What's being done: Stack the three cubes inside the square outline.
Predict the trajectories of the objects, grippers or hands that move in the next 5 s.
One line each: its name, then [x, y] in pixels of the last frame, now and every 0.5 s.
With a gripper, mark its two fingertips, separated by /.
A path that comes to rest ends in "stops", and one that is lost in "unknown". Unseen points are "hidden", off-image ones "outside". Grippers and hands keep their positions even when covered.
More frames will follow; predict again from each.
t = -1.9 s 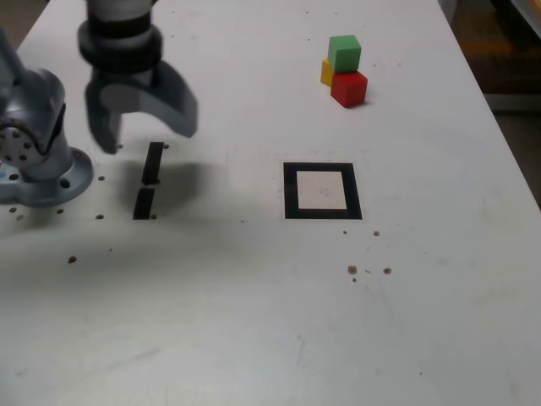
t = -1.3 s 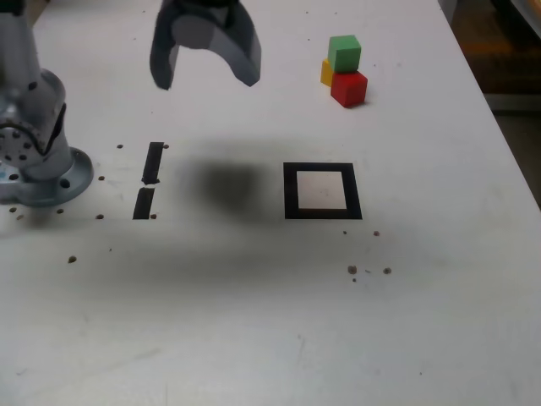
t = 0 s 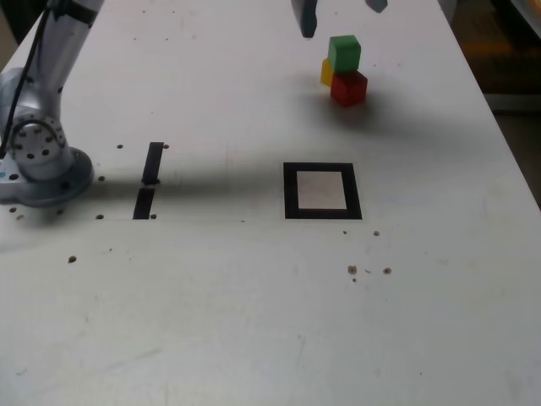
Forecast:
green cube: [344, 53] [344, 53] [346, 54] [353, 54] [299, 29] [242, 74] [241, 93] stops
gripper: [371, 33]/[311, 30] [365, 57]/[319, 53] [359, 65]/[331, 63] [354, 66]/[341, 65] [299, 40]/[285, 39] [241, 85]/[226, 84] [252, 103]/[227, 101] [281, 100]/[225, 97] [317, 66]/[257, 58] [371, 58]/[316, 57] [376, 80]/[324, 77]

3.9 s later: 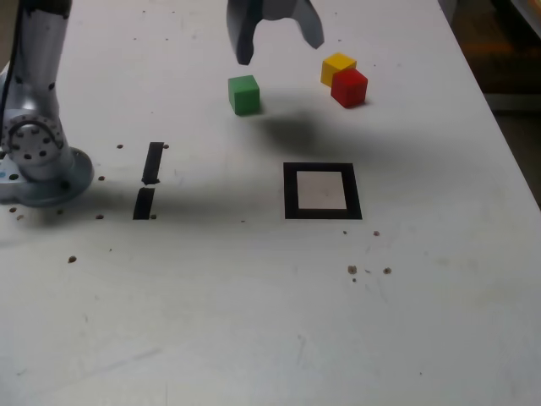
red cube: [349, 88] [349, 88] [349, 88] [349, 88] [349, 88] [348, 88] [340, 102] [331, 115] [323, 129] [319, 164] [324, 175]
gripper: [302, 66]/[241, 56] [377, 52]/[320, 52] [377, 77]/[323, 74] [378, 93]/[328, 89] [368, 100]/[328, 96] [359, 98]/[332, 97] [354, 93]/[334, 93] [330, 76]/[309, 75] [328, 137]/[304, 134] [324, 171]/[300, 168] [334, 189]/[308, 186]

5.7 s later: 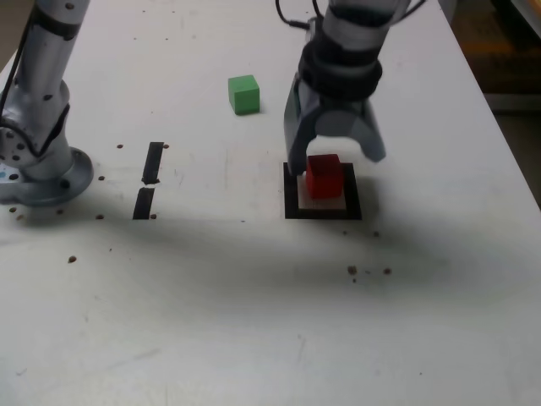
yellow cube: hidden [335, 73] [335, 73] [335, 73] [335, 73] [330, 65] [323, 58] [308, 65] [315, 117] [322, 144] [325, 150]
gripper: [369, 173]/[299, 165] [377, 75]/[312, 79] [359, 49]/[310, 61] [351, 63]/[310, 71] [343, 77]/[315, 83] [335, 83]/[323, 87] [317, 58]/[306, 60] [306, 77]/[290, 77] [317, 137]/[300, 137] [320, 158]/[303, 157] [331, 159]/[306, 159]

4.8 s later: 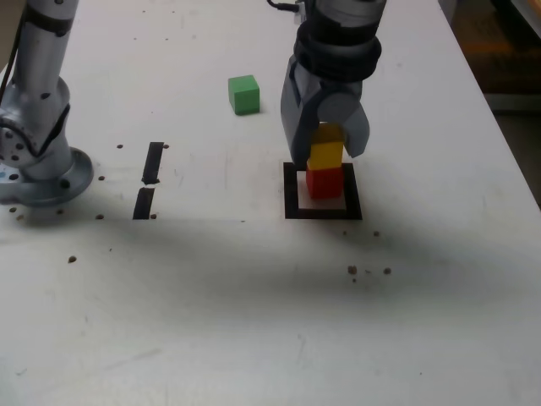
green cube: [244, 95] [244, 95] [244, 95] [244, 95] [244, 95] [244, 95] [244, 90] [245, 65] [303, 32] [300, 85] [319, 113]
gripper: [326, 156]/[306, 155] [339, 164]/[305, 163] [372, 161]/[302, 158] [320, 74]/[248, 75] [284, 72]/[224, 74] [270, 100]/[221, 102] [249, 111]/[227, 112] [241, 86]/[227, 86] [299, 54]/[282, 55] [297, 104]/[279, 103] [313, 131]/[295, 130]

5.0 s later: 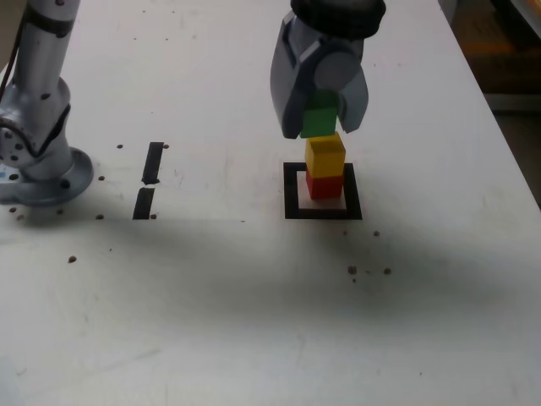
green cube: [319, 113] [323, 120] [327, 126] [330, 132] [329, 134] stops
gripper: [313, 131]/[295, 130] [320, 142]/[303, 140] [328, 147]/[308, 145] [351, 151]/[306, 147] [374, 151]/[302, 143] [349, 83]/[265, 80] [251, 94]/[167, 89] [189, 164]/[113, 150] [183, 173]/[108, 158] [184, 184]/[111, 163] [180, 173]/[107, 153]

